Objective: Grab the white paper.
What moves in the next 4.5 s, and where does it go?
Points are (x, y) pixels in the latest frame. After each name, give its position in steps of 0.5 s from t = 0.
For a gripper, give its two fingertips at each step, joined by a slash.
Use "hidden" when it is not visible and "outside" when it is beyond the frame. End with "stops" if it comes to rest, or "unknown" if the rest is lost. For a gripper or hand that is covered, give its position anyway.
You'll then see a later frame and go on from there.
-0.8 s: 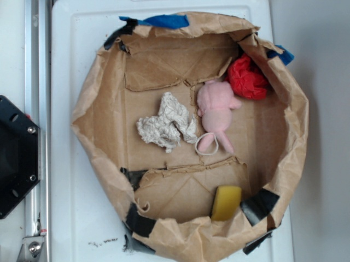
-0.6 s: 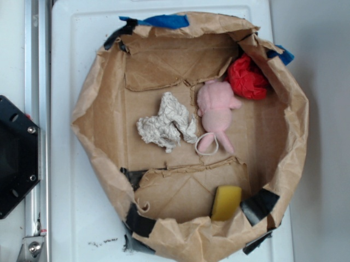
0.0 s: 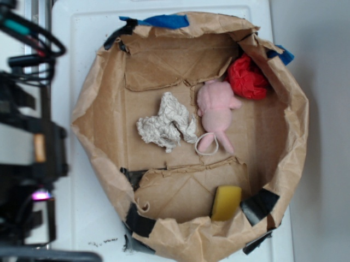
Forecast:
crumpled white paper: (167, 123) (167, 123) (167, 123) (167, 123) (167, 123) (162, 124) (155, 125) (152, 127) (148, 130) (138, 139)
black robot gripper: (30, 90)/(30, 216) (111, 105)/(105, 211) (132, 96)/(126, 186) (157, 86)/(150, 166) (173, 80)/(166, 156) (176, 85)/(170, 159) (180, 93)/(176, 164) (178, 113)/(175, 142) (174, 120)/(171, 139) (165, 129)/(162, 148)

